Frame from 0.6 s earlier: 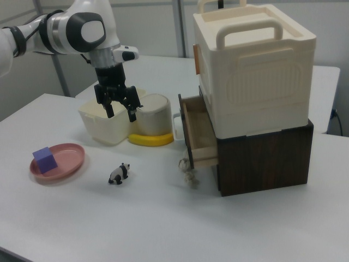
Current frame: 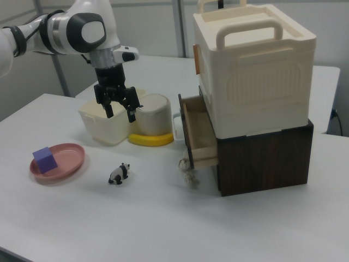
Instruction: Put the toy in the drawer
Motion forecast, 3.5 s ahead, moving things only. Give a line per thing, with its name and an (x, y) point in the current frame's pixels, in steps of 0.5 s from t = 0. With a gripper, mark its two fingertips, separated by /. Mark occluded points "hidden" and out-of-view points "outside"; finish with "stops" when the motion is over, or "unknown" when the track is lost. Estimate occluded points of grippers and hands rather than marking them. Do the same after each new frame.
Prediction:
panda toy: (119, 174) (119, 174) (119, 174) (124, 148) (129, 121) (154, 105) (194, 102) (207, 112)
gripper: (133, 121)/(112, 117) (129, 138)/(110, 132) (128, 165)/(108, 160) (125, 178)/(113, 175) (126, 145)/(118, 144) (168, 100)/(158, 101) (202, 103)/(192, 107) (206, 104)/(182, 110)

